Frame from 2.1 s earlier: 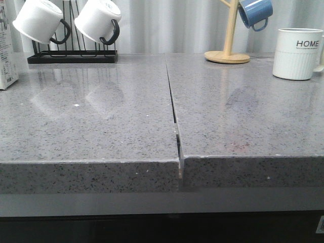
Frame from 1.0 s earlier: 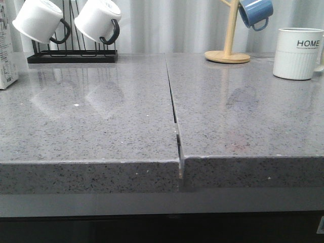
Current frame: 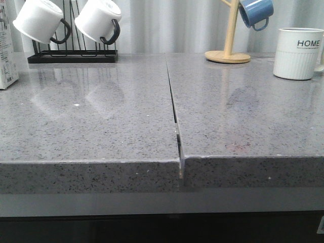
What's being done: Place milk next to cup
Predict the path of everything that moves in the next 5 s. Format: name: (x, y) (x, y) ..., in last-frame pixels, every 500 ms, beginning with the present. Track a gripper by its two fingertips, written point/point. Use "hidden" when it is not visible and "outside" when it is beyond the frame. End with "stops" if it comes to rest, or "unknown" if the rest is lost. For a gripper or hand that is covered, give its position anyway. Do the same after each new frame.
white HOME mug: (299, 54) (299, 54) (299, 54) (301, 52) (302, 51) (289, 46) (218, 31) (169, 51) (171, 68) stops
robot's right gripper: outside outside outside outside outside outside (257, 22)/(259, 22) (194, 57)/(197, 57) (192, 65)/(206, 64) (245, 48)/(245, 48) outside

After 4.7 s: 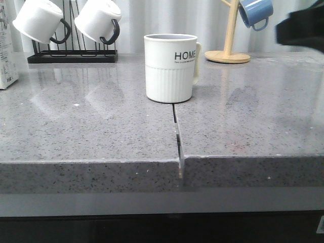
blue and white milk carton: (3, 45) (3, 45) (3, 45) (3, 45) (3, 45) (3, 45) (3, 44) (3, 43) (20, 30) (73, 32) (103, 40)
robot's left gripper: outside outside outside outside outside outside outside/(3, 26) outside/(8, 25) outside (91, 2)/outside (114, 20)/(139, 16)
robot's right gripper: (283, 27)/(283, 27) outside outside outside stops

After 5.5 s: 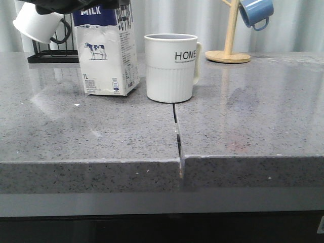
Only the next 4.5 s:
robot's left gripper: (109, 25)/(143, 17) (97, 9)/outside outside outside outside outside outside outside stops

